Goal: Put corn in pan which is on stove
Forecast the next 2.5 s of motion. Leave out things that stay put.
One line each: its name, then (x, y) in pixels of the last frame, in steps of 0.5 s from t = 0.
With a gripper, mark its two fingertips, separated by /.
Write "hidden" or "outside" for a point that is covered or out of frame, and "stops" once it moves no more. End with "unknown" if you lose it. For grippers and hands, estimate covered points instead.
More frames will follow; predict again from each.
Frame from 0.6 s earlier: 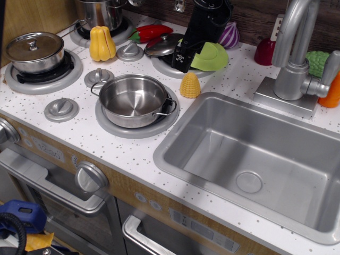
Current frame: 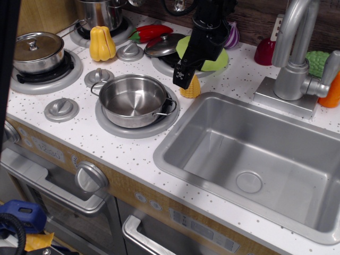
yellow toy corn: (190, 86) (190, 86) (185, 87) (172, 69) (145, 69) (130, 71)
black robot gripper: (181, 87)/(199, 69) (180, 88)/(193, 74) (175, 88)/(187, 76) (162, 70)/(175, 59) (135, 68)/(148, 57) (118, 71)/(132, 59)

